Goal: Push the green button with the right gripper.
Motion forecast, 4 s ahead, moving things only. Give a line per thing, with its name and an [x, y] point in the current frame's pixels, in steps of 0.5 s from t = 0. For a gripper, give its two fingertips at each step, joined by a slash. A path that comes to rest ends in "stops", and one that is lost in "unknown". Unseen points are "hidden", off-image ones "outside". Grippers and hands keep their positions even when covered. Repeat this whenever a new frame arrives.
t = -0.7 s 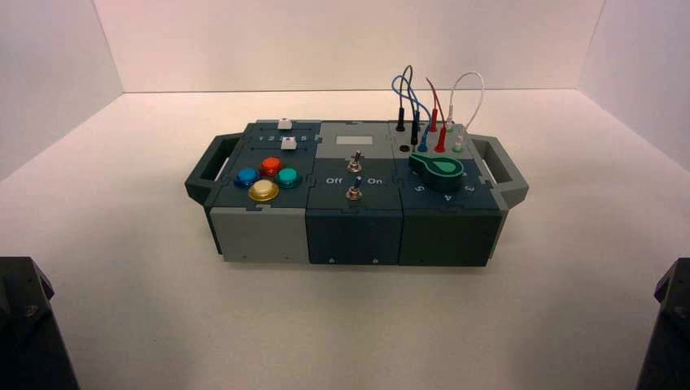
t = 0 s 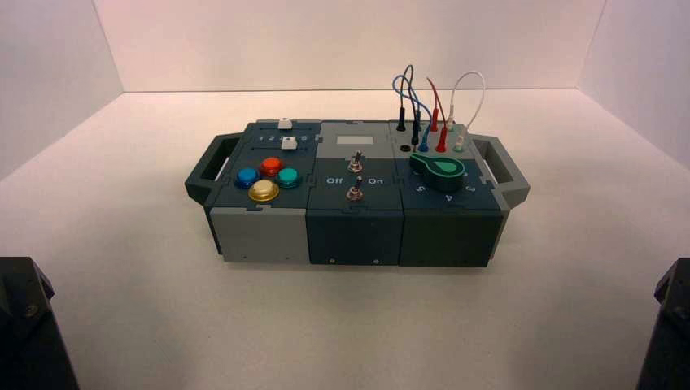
robot's right gripper: outside outside outside [389, 59]/[389, 59] [349, 116]/[349, 116] [313, 146]/[313, 146] [290, 157]/[290, 157] [279, 171]/[279, 171] [286, 170]/[286, 169]

